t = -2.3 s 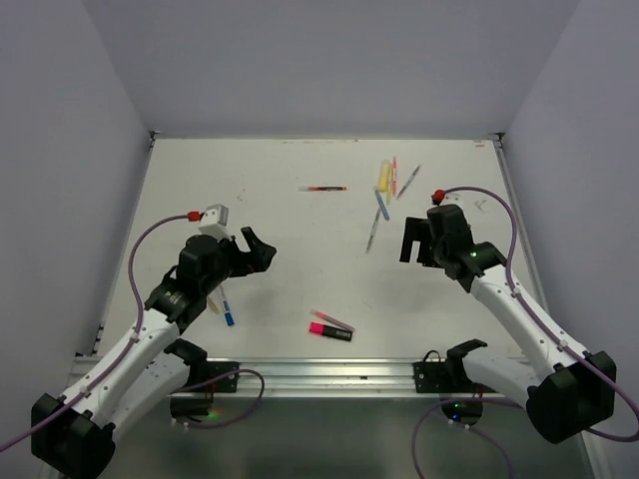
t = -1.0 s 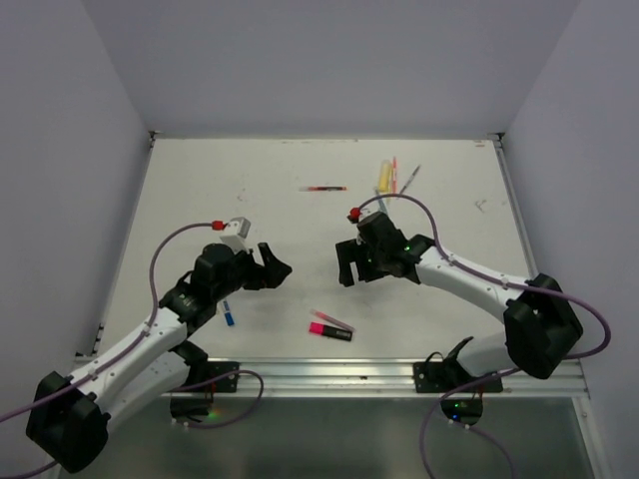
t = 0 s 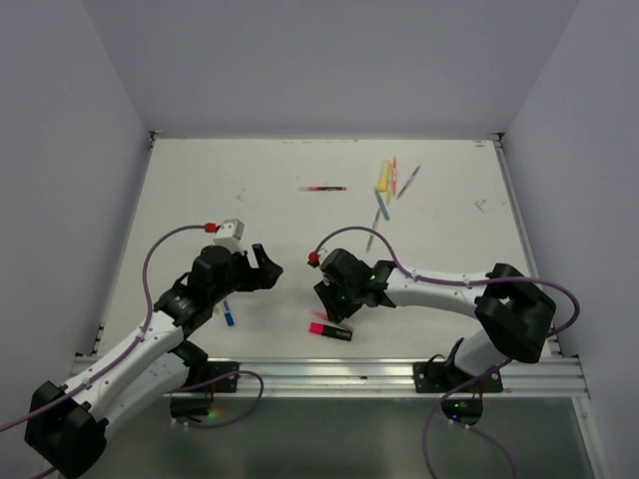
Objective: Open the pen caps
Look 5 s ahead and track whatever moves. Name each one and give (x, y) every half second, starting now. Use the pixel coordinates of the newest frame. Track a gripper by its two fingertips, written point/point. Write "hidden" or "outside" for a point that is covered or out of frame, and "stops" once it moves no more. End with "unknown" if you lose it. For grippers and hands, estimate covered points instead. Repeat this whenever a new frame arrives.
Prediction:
slim pink pen body: (334, 321) (335, 318) (335, 311) hidden hidden (326, 279) (325, 278) (324, 277) (323, 276) (323, 274) (326, 269)
translucent pink pen cap: (318, 313) (320, 308) hidden hidden hidden (316, 263) (316, 262) hidden (315, 261) hidden (309, 236)
robot's left gripper: (255, 269)/(281, 268) (255, 269)/(281, 268) (262, 269)/(286, 268) (293, 262)/(307, 259) (307, 260)/(318, 258) (311, 262)/(318, 260) (317, 259)/(318, 259) (318, 259)/(318, 259) (316, 255)/(316, 255) (315, 249)/(315, 249) (312, 247)/(313, 247)
robot's right gripper: (329, 317)/(338, 311) (332, 319)/(337, 315) (333, 309)/(335, 307) (328, 283)/(330, 281) (324, 281)/(326, 279) (321, 278)/(323, 276) (319, 279)/(324, 274) (320, 276)/(321, 275) (320, 273)/(320, 272) (313, 283)/(326, 273) (321, 279)/(324, 277)

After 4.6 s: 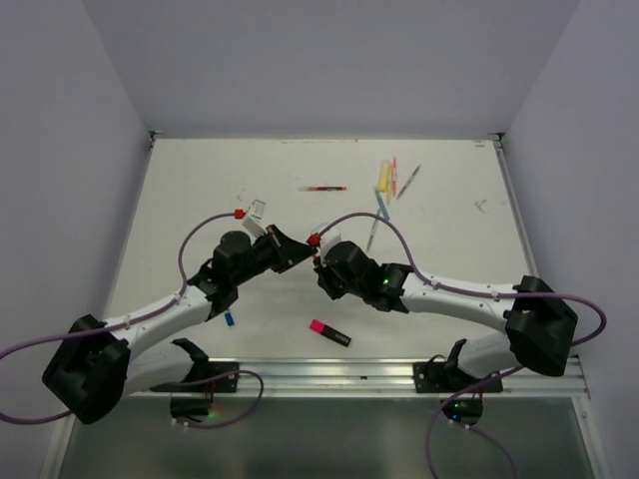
slim pink pen body: (323, 273) (327, 267) (324, 266) (314, 262) (305, 262) (298, 266) stops
translucent pink pen cap: hidden (309, 236) (288, 227) (283, 229) (275, 230) (271, 227) stops
robot's left gripper: (315, 248)/(315, 248) (307, 234)/(307, 233) (286, 224)/(286, 224) (280, 231)/(281, 230) (271, 225)/(271, 225) (270, 225)/(270, 225) (270, 225)/(270, 225) (266, 226)/(271, 223) (265, 226)/(271, 222) (247, 230)/(259, 223) (257, 239)/(269, 233)
robot's right gripper: (320, 282)/(322, 280) (327, 278)/(329, 276) (325, 275)/(327, 273) (318, 277)/(320, 275) (306, 278)/(308, 277) (301, 277)/(304, 274) (294, 275)/(301, 270) (292, 274)/(300, 269) (291, 275)/(301, 268) (303, 274)/(323, 259) (332, 333)/(348, 317)

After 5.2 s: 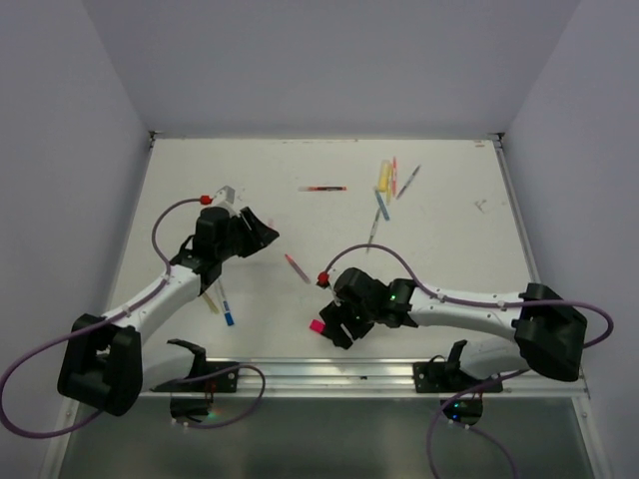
black highlighter body: (332, 334) (332, 334) (329, 328) (321, 294) (317, 284) (314, 275) (314, 269) (313, 265) (311, 262) (308, 259) (305, 253)
bright pink highlighter cap: (316, 325) (316, 325) (315, 316) (309, 279) (305, 270) (302, 261) (303, 254) hidden hidden hidden (297, 239)
robot's left gripper: (265, 239)/(276, 233) (268, 241)/(278, 236) (270, 241)/(276, 238) (289, 248)/(301, 245) (294, 249)/(306, 246) (298, 244)/(308, 242) (300, 244)/(309, 242) (299, 248)/(310, 245) (304, 244)/(308, 243) (304, 245)/(307, 244) (300, 234)/(303, 232)
robot's right gripper: (334, 343)/(350, 327) (333, 343)/(346, 329) (330, 334)/(335, 329) (322, 302)/(329, 296) (316, 285)/(322, 280) (315, 283)/(322, 278) (314, 277)/(321, 272) (310, 271)/(317, 267) (310, 271)/(316, 266) (304, 269)/(308, 266) (301, 260)/(308, 256)

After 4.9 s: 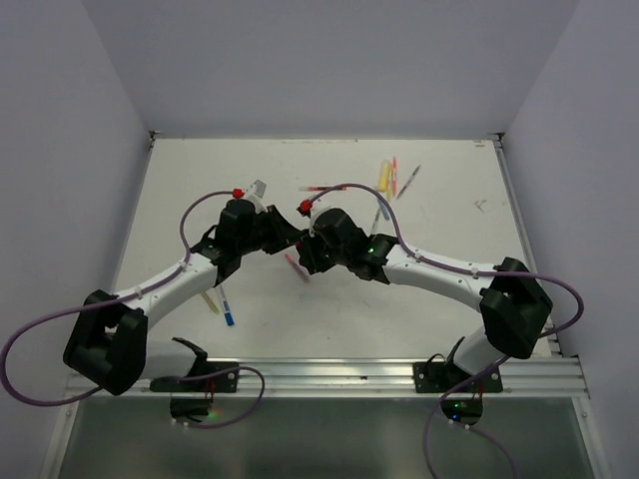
black highlighter body: (306, 253) (301, 250) (296, 253) (296, 254) (299, 261) (312, 299) (309, 285) (303, 262) (302, 260) (302, 257) (304, 249)
bright pink highlighter cap: (298, 239) (291, 237) (287, 238) (287, 239) (289, 247) (299, 288) (296, 272) (292, 247) (292, 245) (292, 241) (294, 234)
robot's left gripper: (300, 235)/(303, 234) (293, 231)/(295, 229) (288, 233)/(290, 231) (288, 233)/(290, 231) (290, 236)/(292, 233) (258, 193)/(258, 193) (274, 234)/(283, 227) (287, 243)/(294, 237) (290, 241)/(293, 237) (294, 237)/(294, 237) (296, 226)/(297, 226)
robot's right gripper: (302, 262)/(308, 258) (295, 259)/(302, 254) (293, 261)/(300, 256) (292, 263)/(299, 258) (295, 267)/(302, 263) (312, 309)/(318, 304) (309, 280)/(316, 275) (301, 262)/(308, 257) (300, 260)/(307, 255) (301, 260)/(308, 255) (302, 260)/(328, 248)

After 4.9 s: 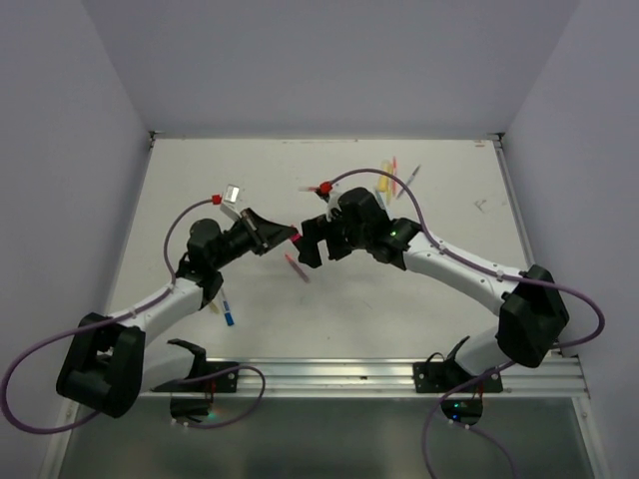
black highlighter body: (304, 249) (305, 244) (305, 245) (309, 269) (316, 268) (320, 253) (313, 256) (310, 261) stops
bright pink highlighter cap: (294, 235) (297, 228) (296, 228) (274, 211) (260, 215) (251, 226) (255, 229) (259, 227) stops
robot's left gripper: (295, 229)/(295, 229) (299, 223)/(299, 223) (297, 223)/(297, 223) (276, 208)/(276, 207) (259, 183)/(259, 182) (250, 224)/(252, 223) (256, 229)/(258, 228) (257, 224)/(262, 222) (253, 223)/(263, 220) (246, 220)/(258, 215) (247, 215)/(259, 210)
robot's right gripper: (301, 257)/(327, 245) (300, 261)/(311, 253) (293, 252)/(293, 251) (298, 277)/(300, 277) (302, 259)/(304, 258) (318, 260)/(321, 259) (311, 264)/(314, 262) (306, 264)/(312, 260) (301, 266)/(312, 259) (299, 236)/(317, 226) (319, 188)/(336, 175)

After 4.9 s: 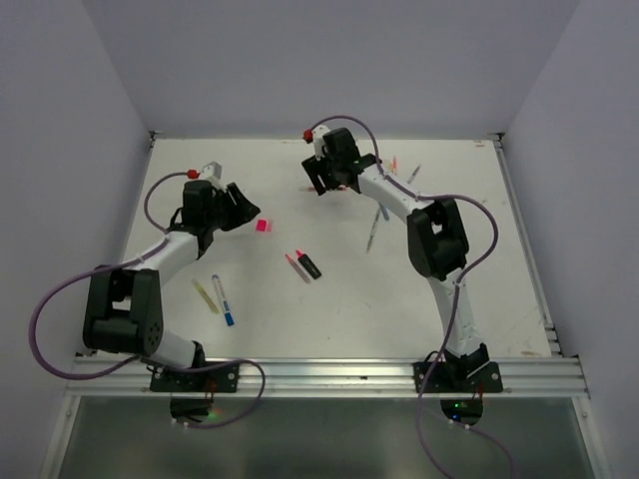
thin red and black pen body: (324, 189) (324, 189) (324, 195) (327, 208) (308, 225) (301, 228) (297, 230) (296, 232) (300, 249) (317, 255) (323, 256)
clear pen cap: (305, 189) (305, 189) (306, 193) (315, 196) (295, 208) (288, 210) (288, 210) (287, 211) (283, 200) hidden (295, 222)
robot's left gripper: (245, 214)/(258, 209) (250, 206)/(262, 202) (250, 202)/(262, 198) (259, 202)/(267, 199) (281, 204)/(290, 200) (284, 204)/(291, 202) (290, 205)/(291, 205) (290, 210)/(291, 210) (290, 202)/(290, 202) (289, 200)/(289, 200) (295, 217)/(296, 217)
robot's right gripper: (315, 187)/(333, 175) (315, 197)/(327, 182) (317, 198)/(323, 191) (322, 203)/(323, 203) (304, 225)/(304, 225) (296, 223)/(296, 223) (293, 222)/(293, 222) (286, 236)/(290, 235) (294, 234)/(296, 233) (319, 258)/(320, 257) (323, 257)/(325, 255)

